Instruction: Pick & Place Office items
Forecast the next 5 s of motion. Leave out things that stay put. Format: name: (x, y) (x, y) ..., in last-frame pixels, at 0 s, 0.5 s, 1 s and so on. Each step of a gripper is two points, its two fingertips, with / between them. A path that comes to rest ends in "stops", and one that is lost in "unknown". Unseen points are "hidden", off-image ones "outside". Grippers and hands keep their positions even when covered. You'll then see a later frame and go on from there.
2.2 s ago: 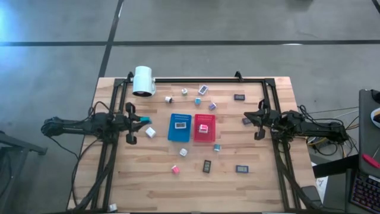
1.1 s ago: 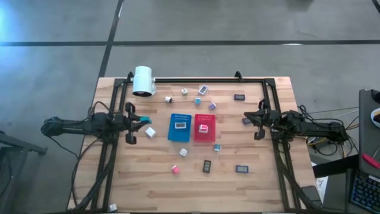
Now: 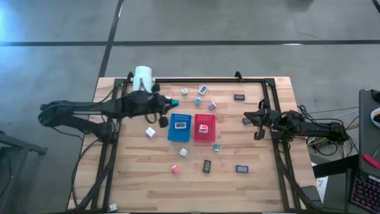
teal rectangular block: (174, 102) (182, 113) (184, 120) (183, 124) (182, 126) stops
robot's left gripper: (178, 102)/(179, 104) (186, 115)/(186, 117) (186, 121)/(186, 123) (185, 126)/(185, 128) (184, 128)/(185, 130) (184, 127)/(185, 130) (184, 125)/(185, 130) (177, 110)/(177, 115) (161, 106)/(161, 107) (158, 117)/(158, 118) (156, 120)/(156, 121)

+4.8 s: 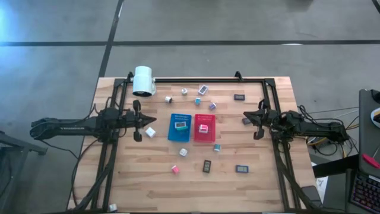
robot's right gripper: (244, 113)/(244, 113) (244, 113)/(244, 113) (244, 113)/(244, 113) (244, 113)/(244, 113) (242, 114)/(242, 114) (233, 115)/(233, 115) (220, 130)/(220, 129) (220, 147)/(221, 137) (217, 154)/(219, 141) stops

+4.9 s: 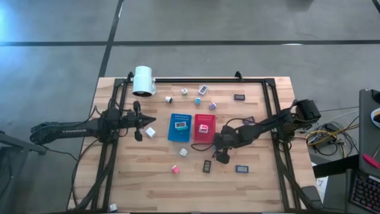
blue and white stamp: (216, 147) (216, 147) (217, 147) (223, 136) (229, 125) (238, 119) (248, 117) (249, 116) (246, 114) (244, 113) (243, 113)
robot's right gripper: (215, 153)/(218, 140) (215, 151)/(217, 143) (215, 151)/(216, 143) (216, 146)/(215, 137) (226, 136)/(224, 125) (233, 128)/(232, 118) (247, 124)/(246, 114) (248, 123)/(248, 113) (244, 124)/(245, 115) (240, 119)/(242, 110) (240, 119)/(242, 110)

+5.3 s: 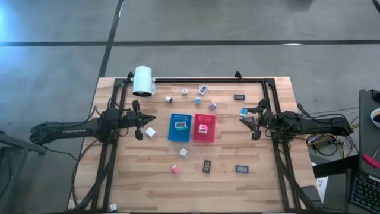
blue and white stamp: (243, 113) (243, 113) (243, 113) (241, 113) (231, 114) (216, 116) (204, 118) (204, 119) (204, 121) (205, 122) (206, 124)
pink and white stamp: (203, 128) (203, 128) (203, 128) (203, 128) (203, 128) (203, 128) (203, 128) (203, 128) (203, 128) (202, 133) (201, 137)
robot's right gripper: (240, 119)/(242, 110) (240, 119)/(242, 110) (240, 119)/(242, 110) (240, 119)/(242, 110) (226, 121)/(228, 112) (209, 123)/(211, 114) (201, 124)/(203, 116) (200, 126)/(202, 118) stops

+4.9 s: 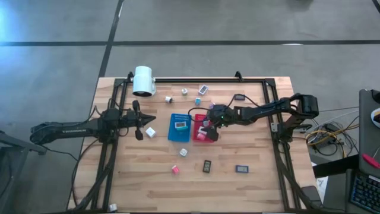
robot's right gripper: (201, 129)/(203, 120) (201, 125)/(202, 117) (214, 125)/(214, 123) (218, 113)/(218, 113) (216, 112)/(216, 112) (227, 111)/(227, 111) (234, 109)/(234, 109) (241, 110)/(241, 110) (240, 112)/(240, 112) stops

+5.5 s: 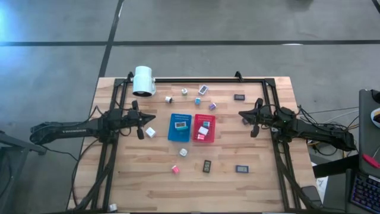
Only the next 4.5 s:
robot's left gripper: (156, 116)/(156, 117) (156, 116)/(156, 117) (156, 115)/(156, 116) (155, 114)/(156, 115) (155, 113)/(155, 113) (155, 112)/(155, 112) (152, 105)/(152, 105) (150, 101)/(151, 102) (152, 105)/(152, 105) (153, 109)/(153, 109)

